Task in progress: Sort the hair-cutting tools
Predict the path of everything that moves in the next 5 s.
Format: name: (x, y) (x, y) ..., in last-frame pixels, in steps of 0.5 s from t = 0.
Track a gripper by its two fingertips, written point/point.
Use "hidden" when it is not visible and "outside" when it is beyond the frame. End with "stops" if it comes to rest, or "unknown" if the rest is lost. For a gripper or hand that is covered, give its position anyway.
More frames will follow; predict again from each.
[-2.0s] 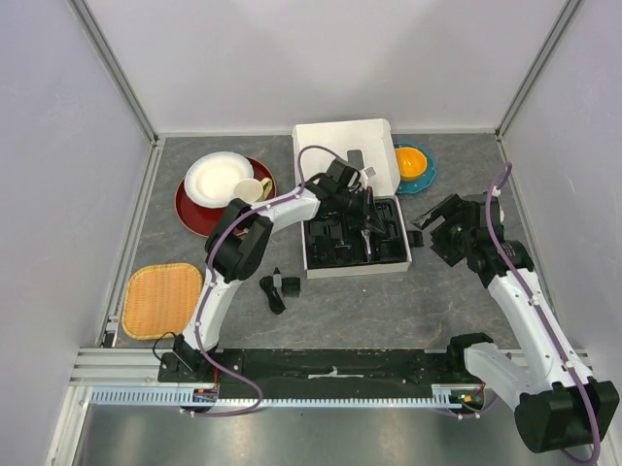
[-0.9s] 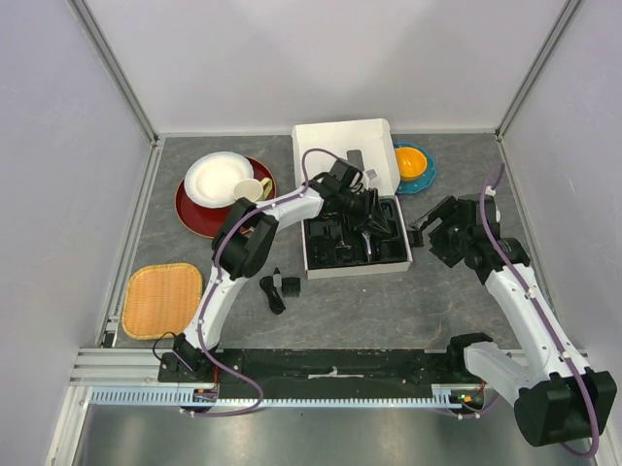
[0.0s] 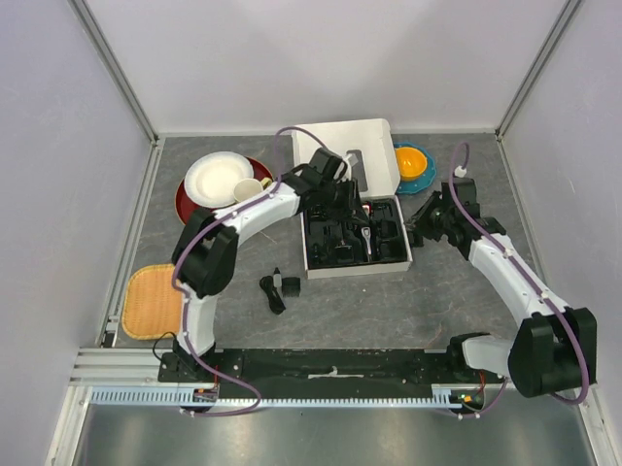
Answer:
robot's left gripper: (363, 221)/(367, 220) (323, 234)/(329, 234) (313, 235)/(319, 234) (304, 230)/(313, 229) (286, 225)/(308, 224) (271, 216)/(299, 217) (267, 208)/(295, 212) (269, 212)/(296, 217) stops
robot's right gripper: (405, 223)/(407, 224) (387, 224)/(387, 224) (385, 226)/(385, 226) (383, 210)/(391, 213) (414, 187)/(443, 202) (424, 211)/(446, 223) (402, 226)/(422, 235) (399, 226)/(420, 238) (406, 229)/(424, 251) (410, 229)/(421, 252) (413, 228)/(422, 249)

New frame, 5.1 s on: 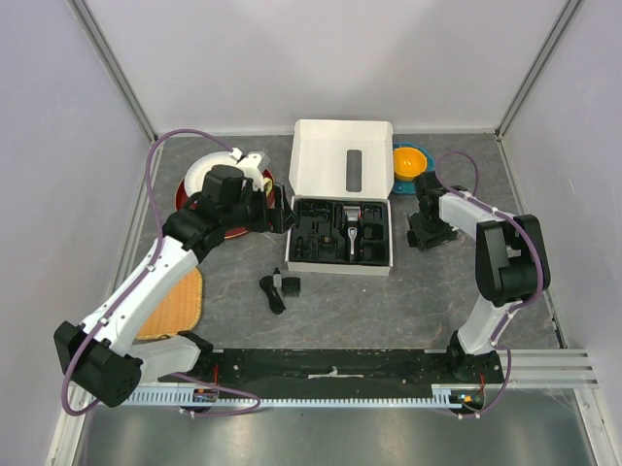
black comb guard: (415, 238) (410, 227) (406, 216) (393, 209) (381, 206) (369, 204) (358, 203) (344, 196) (345, 195) (354, 200) (363, 205)
robot's left gripper: (269, 215)/(297, 218) (269, 214)/(296, 216) (301, 214)/(320, 213) (362, 208)/(376, 211) (377, 206)/(384, 207) (386, 202)/(386, 202) (373, 201)/(373, 201) (347, 191)/(347, 191) (341, 185)/(341, 185) (356, 193)/(356, 193) (364, 191)/(364, 191)
robot's right gripper: (414, 230)/(421, 248) (413, 229)/(419, 243) (412, 206)/(417, 221) (392, 201)/(396, 217) (386, 199)/(390, 215) (385, 197)/(389, 216) (377, 190)/(391, 218) (384, 189)/(403, 213) (380, 203)/(402, 219) (378, 216)/(400, 229) (382, 214)/(403, 228)

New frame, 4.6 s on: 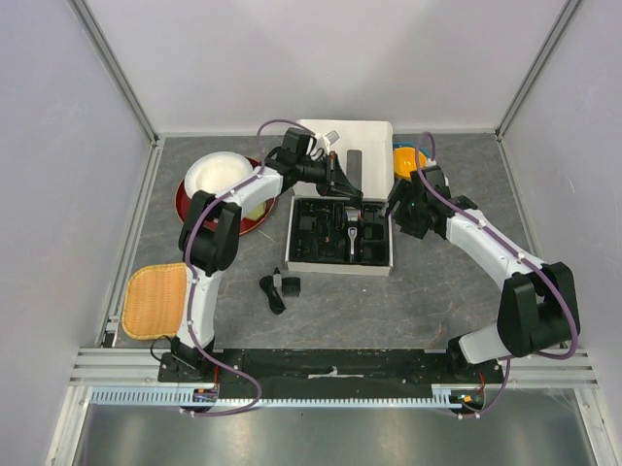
black comb guard: (357, 202) (366, 206) (374, 209) (374, 211) (373, 213) (373, 213) (373, 213) (373, 213) (376, 213) (380, 213) hidden
robot's left gripper: (358, 195)/(358, 195) (367, 193)/(367, 193) (372, 208)/(372, 208) (376, 210)/(376, 210) (370, 213)/(377, 208) (359, 208)/(368, 204) (330, 194)/(342, 192) (283, 222)/(296, 220) (292, 226)/(298, 225) (299, 227)/(307, 226) (286, 215)/(300, 214)
robot's right gripper: (380, 215)/(401, 228) (383, 214)/(404, 228) (384, 212)/(405, 226) (384, 211)/(405, 226) (385, 210)/(406, 224) (386, 209)/(403, 220) (372, 211)/(374, 212) (376, 209)/(379, 210) (377, 208)/(381, 210) (375, 201)/(390, 208) (355, 207)/(376, 212)

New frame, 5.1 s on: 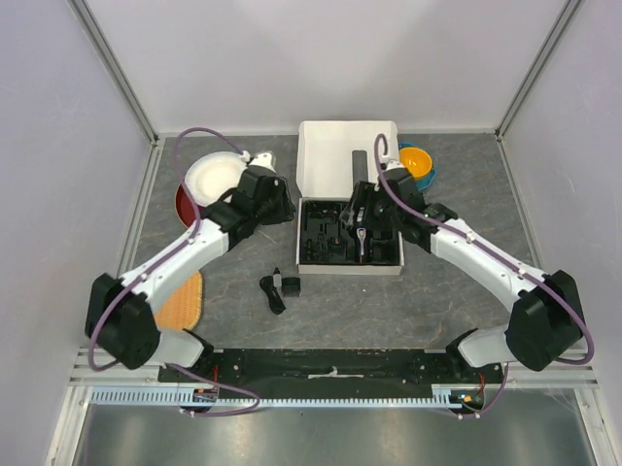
coiled black cable: (272, 294) (272, 294) (272, 294) (271, 295) (271, 291) hidden hidden hidden hidden (322, 215) (322, 215)
robot's left gripper: (278, 210)/(294, 208) (229, 216)/(256, 212) (200, 222)/(233, 215) (192, 211)/(225, 202) (192, 210)/(223, 200) (201, 214)/(230, 204) (206, 215)/(236, 207) (208, 217)/(237, 209) (210, 218)/(238, 209) (212, 218)/(240, 210) (216, 219)/(243, 211)
robot's right gripper: (342, 217)/(364, 220) (270, 284)/(294, 273) (263, 298)/(281, 287) (270, 301)/(273, 299) (270, 270)/(272, 269) (316, 217)/(318, 215) (325, 213)/(326, 210) (324, 219)/(326, 214) (324, 224)/(332, 208) (324, 201)/(330, 197) (332, 221)/(334, 221)

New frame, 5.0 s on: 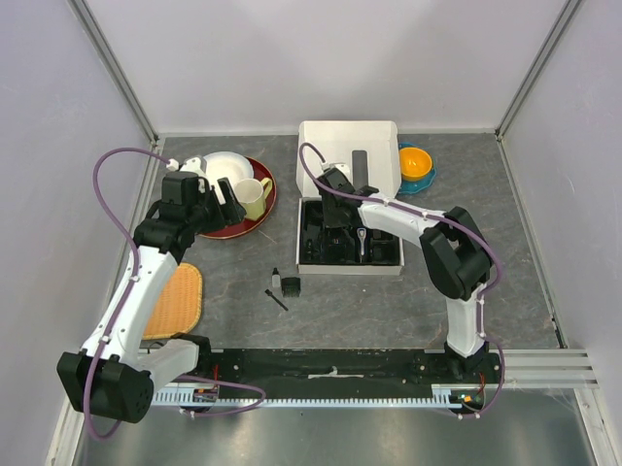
black comb guard: (291, 286) (291, 286) (291, 286) (291, 288) (308, 332) (314, 344) stops
robot's left gripper: (216, 219)/(243, 211) (216, 219)/(243, 211) (198, 216)/(227, 205) (177, 220)/(205, 206) (171, 221)/(199, 206) (170, 220)/(198, 205) (170, 220)/(199, 205) (180, 219)/(208, 206) (201, 221)/(228, 211) stops
robot's right gripper: (332, 221)/(334, 220) (323, 215)/(333, 215) (279, 231)/(295, 229) (268, 267)/(283, 264) (272, 279)/(284, 276) (276, 277)/(278, 276) (271, 254)/(274, 253) (298, 236)/(300, 236) (307, 238)/(310, 239) (309, 246)/(312, 246) (307, 248)/(316, 249)

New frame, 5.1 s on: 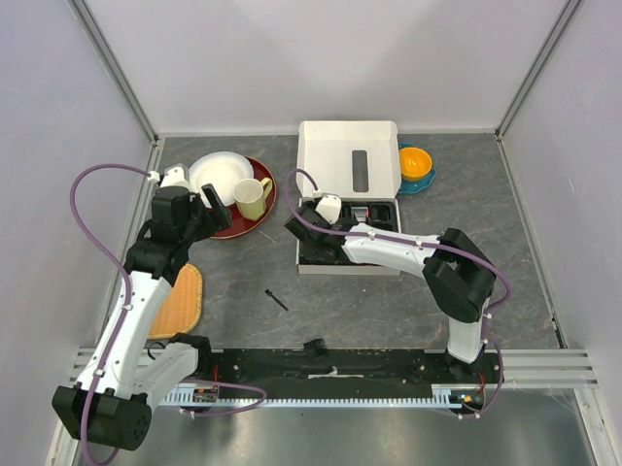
thin black cleaning brush: (277, 300) (277, 300) (277, 300) (277, 300) (277, 300) (277, 300) (277, 300) (277, 300) (278, 301) (278, 298) (278, 285)
robot's right gripper: (307, 248)/(316, 249) (311, 246)/(315, 246) (311, 244)/(312, 244) (311, 245)/(311, 245) (294, 235)/(309, 233) (272, 285)/(287, 274) (274, 306)/(287, 296) (274, 300)/(282, 295) (280, 299)/(280, 299) (280, 299)/(280, 299) (285, 274)/(285, 274)

